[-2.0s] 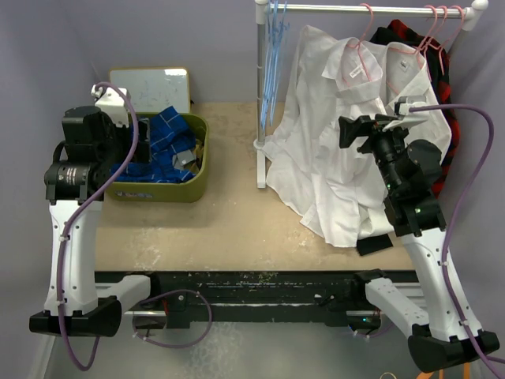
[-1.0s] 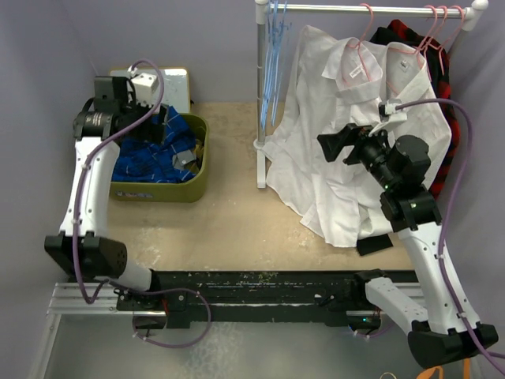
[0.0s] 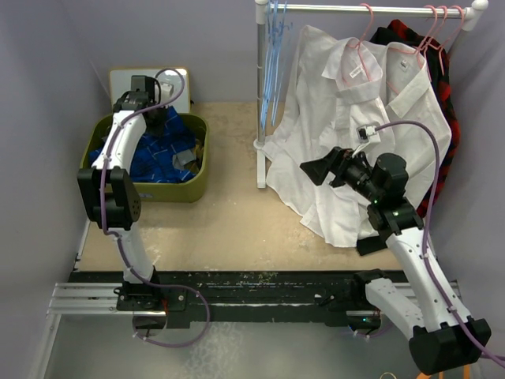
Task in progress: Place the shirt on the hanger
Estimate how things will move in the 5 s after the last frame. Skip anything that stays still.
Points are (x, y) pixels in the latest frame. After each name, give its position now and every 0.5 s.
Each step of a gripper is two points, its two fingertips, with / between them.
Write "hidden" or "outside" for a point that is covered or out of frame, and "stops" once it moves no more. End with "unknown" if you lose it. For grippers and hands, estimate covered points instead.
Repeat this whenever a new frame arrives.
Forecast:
blue plaid shirt: (151, 152) (153, 146) (154, 139) (158, 128) (162, 113) (238, 173) (241, 187) (241, 186) (232, 182) (216, 176) (201, 169)
light blue wire hanger: (278, 69) (277, 69) (276, 69) (276, 69) (276, 69) (284, 68) (296, 71) (285, 71) (280, 71) stops
robot's left gripper: (158, 134)/(159, 134) (147, 106)/(147, 106) (153, 106)/(153, 106) (151, 116)/(152, 116) (100, 56)/(141, 87) (161, 113)/(183, 136) (196, 167)/(210, 192) (221, 155)/(232, 181) (250, 157)/(257, 176) (214, 141)/(214, 142) (190, 129)/(190, 129)
robot's right gripper: (302, 164)/(321, 162) (266, 194)/(282, 176) (203, 177)/(223, 149) (159, 159)/(171, 130) (174, 64)/(174, 64) (265, 101)/(265, 101) (291, 139)/(291, 139) (266, 134)/(266, 134) (248, 143)/(248, 143) (242, 155)/(261, 139) (252, 194)/(270, 178)

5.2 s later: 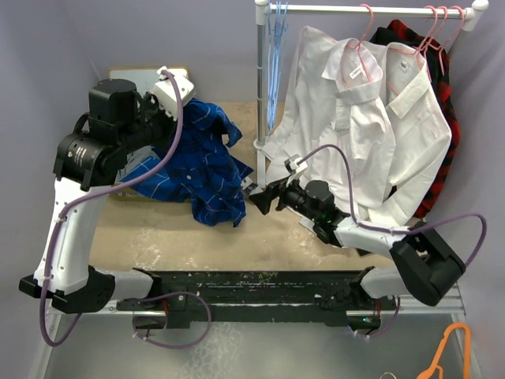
blue plaid shirt: (195, 164) (195, 168) (196, 170) (208, 173) (234, 174) (241, 184) (231, 195) (228, 199) (227, 203) stops
light blue wire hanger: (277, 69) (282, 69) (285, 69) (294, 70) (299, 70) (289, 69) (283, 68) stops
robot's left gripper: (181, 124)/(181, 124) (180, 126)/(180, 126) (180, 127)/(181, 127) (208, 148)/(208, 149) (246, 140)/(246, 140) (216, 177)/(217, 177) (196, 175)/(196, 175) (181, 165)/(204, 183) (165, 139)/(191, 161) (228, 159)/(241, 188) (262, 171)/(279, 185)
robot's right gripper: (250, 195)/(268, 184) (239, 170)/(254, 166) (239, 171)/(239, 171) (261, 152)/(261, 152) (304, 147)/(304, 147) (291, 151)/(291, 151) (261, 186)/(261, 186) (242, 193)/(267, 189) (264, 188)/(290, 187) (298, 175)/(324, 182) (330, 177)/(354, 189)

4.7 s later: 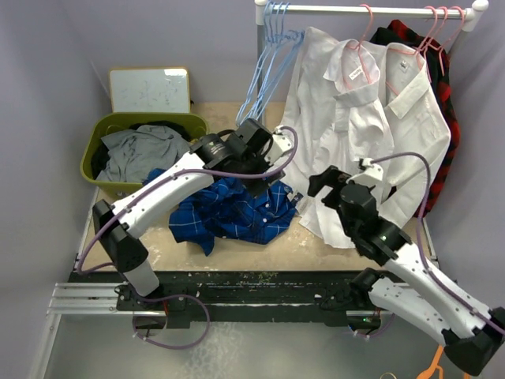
blue plaid shirt: (226, 206) (226, 206) (226, 206) (226, 205) (224, 204) (218, 203) (211, 202) (213, 189) (237, 145) (242, 149) (237, 186)
robot's left gripper: (244, 164)/(261, 189) (264, 180)/(279, 192) (265, 188)/(265, 188) (247, 174)/(247, 174) (243, 173)/(243, 173) (231, 162)/(231, 162) (225, 155)/(225, 155) (222, 149)/(223, 150) (211, 72)/(211, 72) (208, 103)/(208, 103) (214, 143)/(214, 143)
robot's right gripper: (312, 176)/(337, 186) (334, 180)/(358, 192) (334, 182)/(358, 194) (305, 191)/(330, 195) (277, 193)/(300, 187) (267, 195)/(286, 181) (257, 208)/(269, 194) (260, 192)/(260, 192) (303, 86)/(303, 86) (283, 141)/(283, 141) (276, 178)/(276, 178)

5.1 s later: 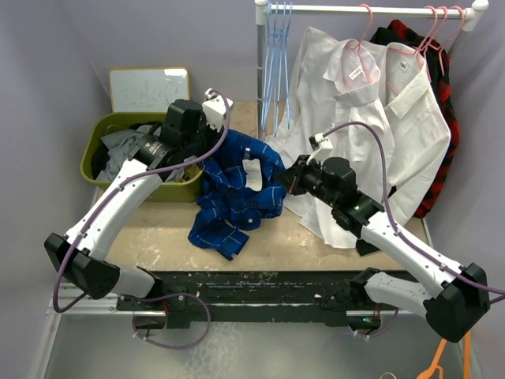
light blue wire hanger: (286, 69) (282, 69) (282, 69) (283, 69) (284, 70) (286, 70) (288, 70) (292, 69) (291, 69) (295, 67) (298, 64)
robot's right gripper: (275, 175)/(275, 175) (269, 171)/(288, 168) (291, 99)/(309, 99) (273, 87)/(284, 87) (273, 86)/(283, 85) (278, 90)/(286, 89) (286, 86)/(295, 86) (292, 84)/(300, 84) (289, 87)/(297, 86) (294, 85)/(295, 85) (296, 79)/(296, 79)

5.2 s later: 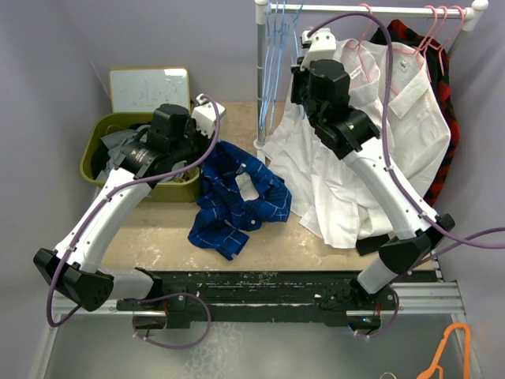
light blue wire hanger: (300, 63) (316, 90) (313, 152) (291, 188) (275, 184) (279, 177) (285, 170) (271, 170) (258, 172) (261, 180) (262, 187)
robot's left gripper: (209, 149)/(209, 149) (210, 150)/(210, 150) (212, 151)/(212, 151) (213, 152)/(213, 152) (220, 156)/(220, 156) (222, 155)/(222, 155) (220, 154)/(220, 154) (226, 152)/(226, 152) (228, 152)/(228, 153) (228, 174)/(236, 188) (204, 155)/(217, 177)
robot's right gripper: (298, 75)/(298, 75) (321, 101)/(321, 101) (340, 185)/(340, 185) (311, 213)/(311, 213) (295, 202)/(295, 202) (302, 189)/(302, 189) (310, 186)/(310, 186) (277, 184)/(277, 184) (270, 180)/(270, 180) (269, 193)/(269, 193) (268, 198)/(268, 198)

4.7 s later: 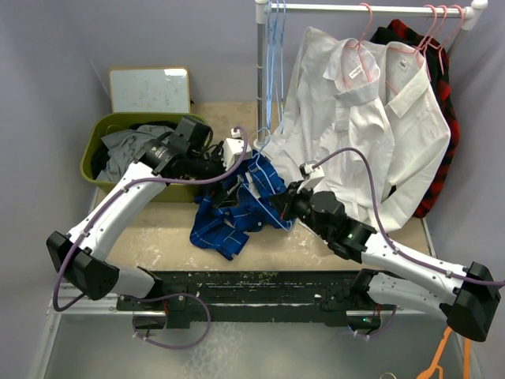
green laundry bin: (145, 157) (145, 157) (145, 157) (145, 157) (145, 157) (145, 157) (145, 157) (145, 157) (143, 159) (139, 162) (136, 164)
robot's left gripper: (229, 180)/(238, 204) (208, 144)/(219, 169) (230, 132)/(226, 158) (238, 135)/(232, 154) (249, 148)/(241, 163) (248, 161)/(242, 172) (250, 159)/(246, 167) (251, 167)/(251, 167) (253, 163)/(253, 163) (244, 168)/(244, 168) (237, 179)/(237, 179)
robot's right gripper: (269, 196)/(269, 196) (268, 198)/(268, 198) (267, 198)/(267, 198) (266, 198)/(266, 198) (267, 198)/(267, 198) (270, 198)/(270, 198) (269, 197)/(269, 197) (272, 197)/(272, 197) (277, 195)/(277, 195) (277, 191)/(284, 188) (274, 189)/(298, 180)

